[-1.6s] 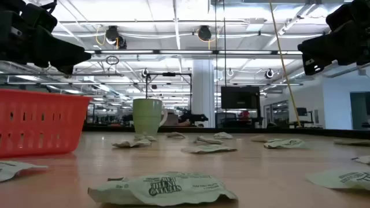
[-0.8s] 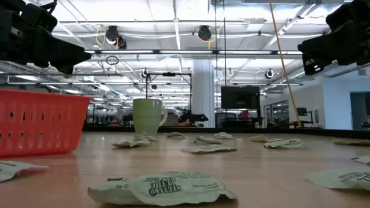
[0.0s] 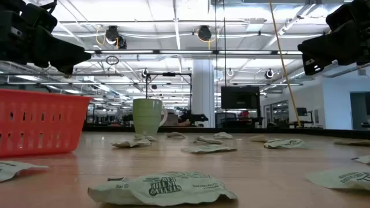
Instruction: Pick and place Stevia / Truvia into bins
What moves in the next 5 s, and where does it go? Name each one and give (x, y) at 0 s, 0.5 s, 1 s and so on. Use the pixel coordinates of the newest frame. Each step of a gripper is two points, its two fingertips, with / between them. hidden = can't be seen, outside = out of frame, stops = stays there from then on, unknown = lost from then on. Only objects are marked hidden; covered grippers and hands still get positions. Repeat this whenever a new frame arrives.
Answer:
pale green stevia packet: (223, 136) (223, 136) (223, 136) (223, 136) (223, 136) (223, 136) (223, 136) (223, 136) (223, 136) (224, 136) (198, 99)
robot's left gripper: (90, 55)/(83, 50) (90, 55)/(83, 50) (93, 58)/(88, 54) (95, 58)/(91, 53) (95, 49)/(92, 43) (96, 55)/(97, 50) (100, 59)/(101, 54) (136, 53)/(138, 52) (142, 52)/(144, 51) (140, 59)/(142, 58) (143, 72)/(144, 68)
robot's right gripper: (305, 58)/(302, 60) (305, 58)/(302, 60) (305, 58)/(302, 60) (305, 58)/(302, 60) (305, 58)/(302, 60) (304, 19)/(301, 22) (280, 55)/(279, 57) (248, 89)/(250, 93) (220, 128)/(223, 129) (220, 140)/(223, 140) (194, 93)/(194, 93)

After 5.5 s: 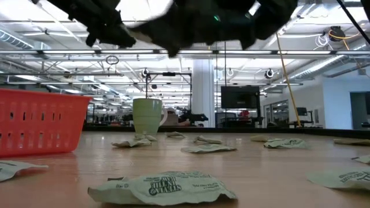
red plastic basket: (39, 122) (39, 122) (39, 122) (39, 122) (39, 122) (43, 122) (47, 122) (49, 121) (62, 118) (84, 117) (83, 122)
pale green stevia packet: (138, 35) (74, 79) (44, 140) (44, 140) (44, 140) (52, 140) (60, 139) (63, 139) (73, 136) (92, 135) (92, 138)
pale green stevia packet: (145, 138) (145, 138) (145, 138) (145, 138) (145, 138) (145, 138) (145, 138) (145, 138) (145, 138) (144, 134) (131, 105)
robot's left gripper: (132, 44)/(135, 42) (128, 36)/(131, 32) (127, 41)/(129, 37) (127, 76)/(128, 74) (152, 113)/(150, 112) (152, 132)/(150, 135) (152, 120)/(149, 124) (147, 114)/(142, 116) (143, 136)/(139, 139) (143, 136)/(141, 137) (143, 96)/(143, 96)
robot's right gripper: (128, 28)/(128, 29) (71, 63)/(72, 65) (78, 55)/(82, 61) (180, 78)/(180, 78) (245, 55)/(243, 58) (260, 49)/(257, 55) (258, 45)/(255, 50) (252, 42)/(250, 46) (251, 45)/(249, 49) stops

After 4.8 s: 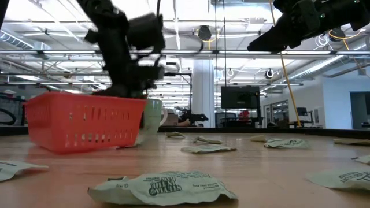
red plastic basket: (83, 122) (83, 122) (83, 122) (79, 115) (62, 117) (52, 122) stops
pale green stevia packet: (92, 138) (92, 138) (92, 138) (86, 130) (70, 132) (62, 138) stops
pale green stevia packet: (143, 128) (108, 57) (90, 115) (76, 129) (62, 132) (55, 138) stops
pale green stevia packet: (13, 170) (13, 170) (13, 170) (13, 170) (13, 170) (13, 170) (13, 170) (14, 165) (19, 160) (47, 98) (63, 65)
robot's left gripper: (144, 124)/(144, 125) (96, 61)/(96, 61) (86, 102)/(81, 102) (57, 115)/(52, 117) (35, 114)/(27, 118) (77, 87)/(72, 87) (76, 42)/(62, 23) outside outside (58, 69)/(58, 69) (58, 78)/(57, 78)
robot's right gripper: (251, 45)/(249, 49) (251, 44)/(249, 48) (248, 37)/(247, 41) (249, 40)/(248, 44) (249, 40)/(248, 44) (241, 32)/(237, 38) (229, 25)/(226, 28) outside/(227, 1) outside outside/(227, 0) (227, 0)/(227, 3)

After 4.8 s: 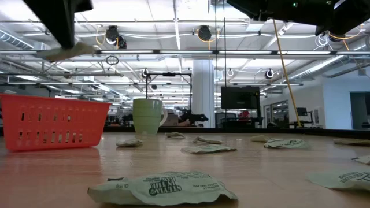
pale green stevia packet: (66, 53) (60, 85) (53, 117) (50, 136) stops
pale green stevia packet: (175, 135) (175, 135) (175, 135) (175, 135) (175, 135) (175, 135) (177, 135) (152, 90) (86, 88) (66, 108) (61, 130)
robot's left gripper: (72, 51)/(71, 51) (54, 115)/(54, 116) (77, 106)/(76, 106) (140, 57)/(140, 57) (170, 113)/(170, 114) (175, 128)/(174, 133) (178, 131)/(178, 131) (163, 85)/(163, 85) (82, 73)/(82, 73) (56, 110)/(56, 111) (122, 67)/(124, 67)
robot's right gripper: outside/(227, 1) (226, 8)/(225, 11) (228, 17)/(224, 22) (217, 76)/(214, 79) (230, 81)/(226, 85) (235, 86)/(232, 91) (234, 85)/(231, 90) (232, 84)/(228, 87) (221, 72)/(218, 75) (219, 53)/(214, 59) (215, 80)/(209, 85)

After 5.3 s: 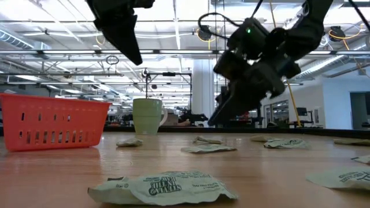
pale green stevia packet: (208, 140) (205, 138) (195, 122) (178, 85) (173, 74) (173, 71) (172, 69) (168, 128) (159, 138) (159, 138) (154, 137)
robot's left gripper: (141, 64)/(143, 64) (146, 66)/(147, 66) (160, 60)/(163, 58) (164, 65)/(167, 62) (166, 63)/(168, 60) (156, 70)/(161, 67) (164, 66)/(168, 61) (164, 65)/(167, 61) (160, 92)/(163, 92) (164, 131)/(163, 138) (160, 141)/(160, 144)
robot's right gripper: (213, 123)/(208, 126) (210, 140)/(207, 141) (193, 116)/(193, 116) (177, 74)/(177, 74) (176, 70)/(176, 70) (175, 64)/(175, 64) (175, 62)/(175, 62) (175, 63)/(175, 63) (181, 79)/(181, 79) (206, 86)/(206, 86) (210, 89)/(210, 89)

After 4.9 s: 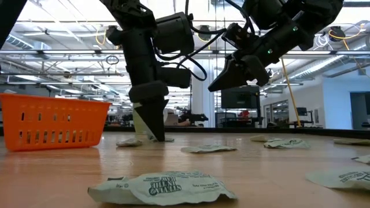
pale green stevia packet: (159, 138) (124, 133) (89, 127) (61, 124) (58, 132) (58, 133) (55, 133) stops
pale green stevia packet: (129, 143) (129, 143) (129, 143) (129, 143) (129, 143) (129, 143) (128, 141) (102, 92) (62, 108) (46, 134) (46, 134)
robot's left gripper: (160, 141)/(160, 144) (154, 103)/(155, 103) (61, 94)/(61, 94) (102, 89)/(101, 83) (146, 115)/(149, 111) (132, 136)/(130, 134) (129, 145)/(128, 145) (127, 77)/(127, 77) (51, 98)/(50, 97) (94, 83)/(93, 82) (135, 69)/(135, 70)
robot's right gripper: (210, 89)/(210, 89) (211, 88)/(211, 88) (212, 89)/(212, 89) (205, 80)/(205, 80) (198, 69)/(198, 69) (199, 71)/(199, 71) (204, 81)/(204, 81) (207, 87)/(207, 87) (207, 87)/(207, 87) (208, 86)/(208, 86) (241, 116)/(238, 115)

